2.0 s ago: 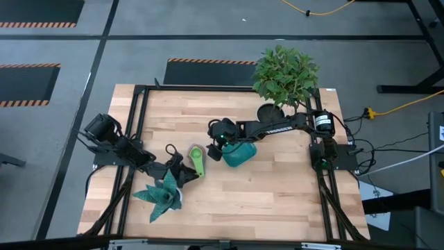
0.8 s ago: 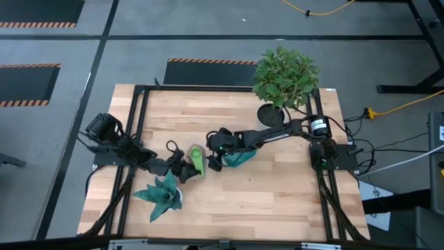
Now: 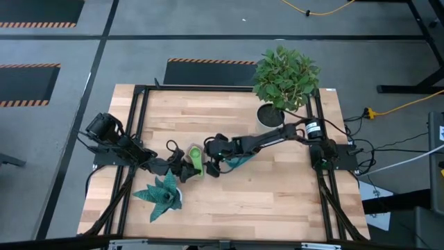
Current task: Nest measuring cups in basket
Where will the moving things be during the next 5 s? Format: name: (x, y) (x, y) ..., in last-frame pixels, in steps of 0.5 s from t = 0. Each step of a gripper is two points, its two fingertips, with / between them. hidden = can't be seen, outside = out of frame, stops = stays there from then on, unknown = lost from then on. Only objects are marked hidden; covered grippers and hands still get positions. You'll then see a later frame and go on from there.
green nested measuring cups: (196, 158) (194, 157) (193, 156) (194, 156) (198, 154) (202, 156) (217, 155) (227, 155) (231, 156) stops
robot's left gripper: (199, 167)/(201, 171) (200, 165)/(202, 169) (200, 165)/(202, 168) (200, 165)/(202, 168) (200, 167)/(201, 168) (204, 172)/(204, 173) (220, 178)/(219, 180) (225, 171)/(225, 172) (231, 170)/(231, 172) (229, 171)/(229, 172) (227, 169)/(227, 170)
robot's right gripper: (203, 163)/(207, 152) (201, 166)/(204, 154) (199, 166)/(202, 154) (201, 165)/(204, 153) (211, 162)/(213, 150) (222, 162)/(222, 148) (234, 160)/(234, 146) (243, 152)/(245, 137) (241, 152)/(242, 137) (233, 153)/(234, 139) (233, 153)/(234, 139)

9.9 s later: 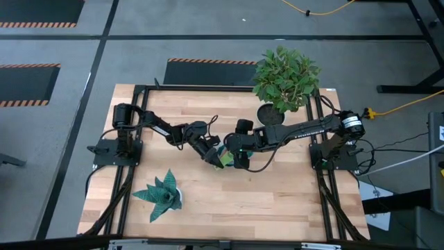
robot's left gripper: (221, 167)/(224, 168) (218, 164)/(221, 164) (217, 154)/(218, 155) (218, 138)/(219, 138) (219, 117)/(224, 118) (223, 108)/(224, 118) (178, 110)/(177, 126) (167, 124)/(166, 140) (173, 129)/(172, 144) (177, 132)/(176, 147) (177, 132)/(176, 146)
robot's right gripper: (232, 151)/(233, 137) (232, 151)/(233, 137) (230, 151)/(232, 137) (230, 151)/(232, 137) (230, 151)/(232, 137) (230, 151)/(232, 137) (230, 151)/(231, 137) (227, 152)/(228, 136) (255, 144)/(256, 127) (286, 133)/(286, 115) (298, 137)/(296, 120)

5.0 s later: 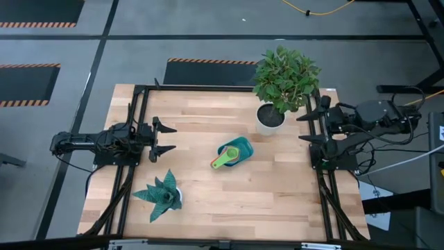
robot's right gripper: (298, 137)/(296, 120) (298, 146)/(294, 131) (294, 150)/(290, 135) (284, 148)/(282, 134) (278, 151)/(278, 136) stops

